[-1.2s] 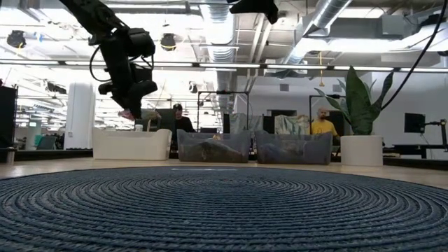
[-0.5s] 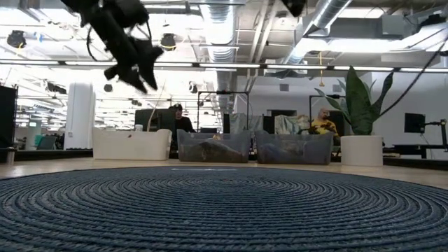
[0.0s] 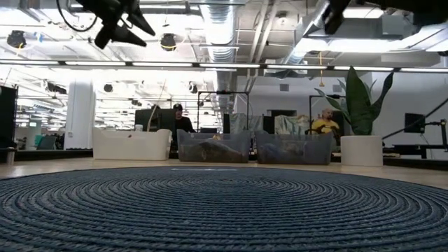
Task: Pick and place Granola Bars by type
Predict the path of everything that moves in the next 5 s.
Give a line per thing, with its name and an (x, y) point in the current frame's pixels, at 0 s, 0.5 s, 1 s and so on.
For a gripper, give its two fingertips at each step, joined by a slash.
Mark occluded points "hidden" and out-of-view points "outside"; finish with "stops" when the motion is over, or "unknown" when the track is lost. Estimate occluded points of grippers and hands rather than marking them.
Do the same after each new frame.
robot's left gripper: (147, 46)/(155, 37) (145, 40)/(152, 29) (145, 40)/(153, 30) (145, 40)/(153, 29) (147, 36)/(154, 26) (150, 34)/(155, 21) (145, 44)/(141, 29) (128, 61)/(124, 51) (122, 67)/(117, 57) stops
robot's right gripper: outside outside outside (370, 6)/(358, 18) (355, 75)/(349, 82) stops

